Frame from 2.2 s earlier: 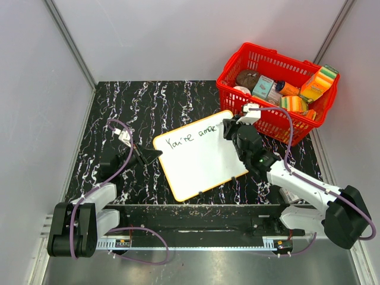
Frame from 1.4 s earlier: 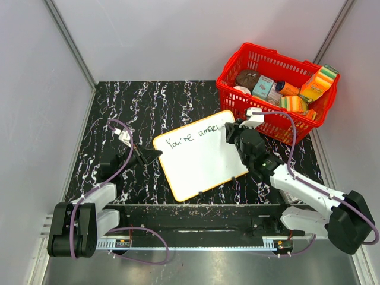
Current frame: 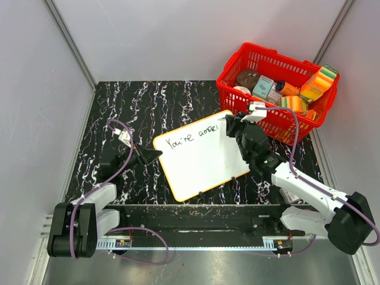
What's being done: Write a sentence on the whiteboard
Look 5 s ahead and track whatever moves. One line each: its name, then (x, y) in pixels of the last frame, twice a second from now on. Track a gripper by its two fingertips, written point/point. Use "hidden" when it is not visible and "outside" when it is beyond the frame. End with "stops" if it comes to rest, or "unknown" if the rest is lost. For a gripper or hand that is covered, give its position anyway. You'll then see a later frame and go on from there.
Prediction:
robot's right gripper: (229, 115)/(230, 115) (229, 117)/(230, 117) (229, 119)/(230, 119) (231, 123)/(231, 123) (230, 122)/(230, 122) (229, 120)/(230, 120) (231, 119)/(231, 119) (231, 120)/(232, 120) (233, 122)/(233, 122) (234, 118)/(235, 118) (234, 117)/(235, 117)

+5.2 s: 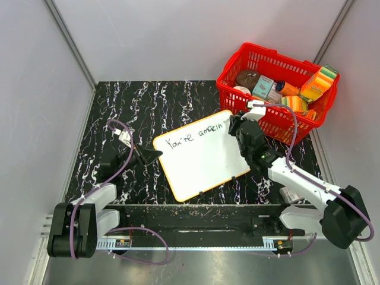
marker pen: (232, 119) (231, 121) (231, 122) (231, 122) (232, 122) (232, 120) (232, 121) (233, 124) (234, 128) (236, 131) (240, 131)
robot's right gripper: (234, 116)/(234, 116) (233, 116)/(233, 116) (232, 119)/(233, 119) (233, 120)/(234, 120) (234, 119)/(235, 119) (233, 117)/(234, 117) (234, 118)/(235, 118) (235, 122)/(236, 122) (235, 126)/(235, 126) (240, 127)/(240, 127) (243, 129)/(243, 129)

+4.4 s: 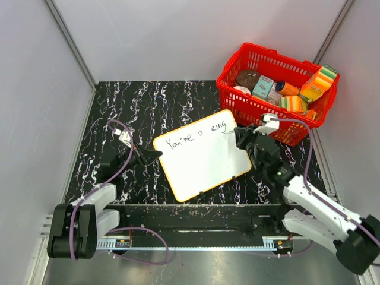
marker pen: (236, 131) (240, 130) (231, 135) (209, 143) (189, 151) (182, 150) (181, 150) (182, 149) (182, 149) stops
robot's right gripper: (238, 128)/(238, 128) (243, 128)/(244, 128) (234, 132)/(234, 132) (207, 140)/(208, 140) (188, 149)/(188, 148) (180, 147)/(181, 147) (180, 148)/(180, 147) (181, 147)/(181, 147) (183, 146)/(184, 145) (184, 145)/(184, 144) (181, 142)/(181, 142)

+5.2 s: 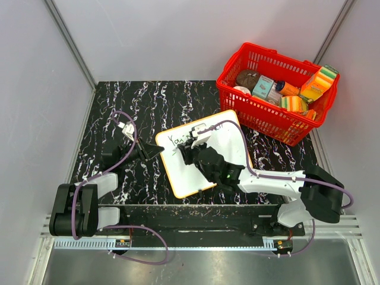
marker pen: (180, 147) (182, 148) (184, 150) (186, 152) (187, 152) (187, 149) (187, 147) (187, 147) (187, 148) (187, 150) (189, 152)
robot's right gripper: (181, 144)/(181, 143) (182, 145)/(183, 145) (184, 147)/(185, 147) (186, 149)/(187, 149) (188, 150)/(188, 150) (190, 146)/(190, 146) (188, 143)/(188, 143) (188, 143)/(188, 143) (188, 145)/(189, 144) (188, 147)/(188, 146) (190, 149)/(190, 149)

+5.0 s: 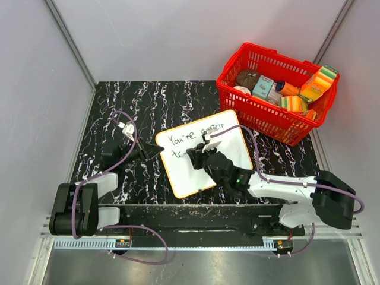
marker pen: (189, 152) (189, 151) (191, 149) (192, 146) (193, 145) (192, 146) (192, 146) (191, 148) (192, 150) (193, 149) (195, 148)
robot's right gripper: (190, 149)/(190, 149) (191, 148)/(191, 148) (190, 145)/(191, 145) (191, 144)/(191, 144) (194, 142)/(195, 142) (194, 143)/(194, 143) (193, 144)/(193, 144) (192, 145)/(192, 145) (193, 147)/(193, 147) (194, 147)/(194, 147) (197, 145)/(198, 145)

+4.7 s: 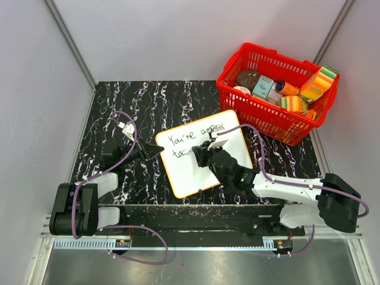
marker pen: (194, 149) (196, 147) (193, 138) (192, 139) (193, 142) (195, 145) (196, 147) (199, 148) (202, 145) (201, 144) (198, 144)
robot's right gripper: (195, 147)/(196, 146) (197, 144)/(198, 144) (194, 135)/(195, 135) (193, 137)/(194, 137) (193, 140)/(194, 140) (195, 143)/(196, 143) (197, 145)/(197, 145) (200, 146)/(200, 146) (204, 142)/(204, 142) (201, 140)/(202, 140) (198, 141)/(199, 141)

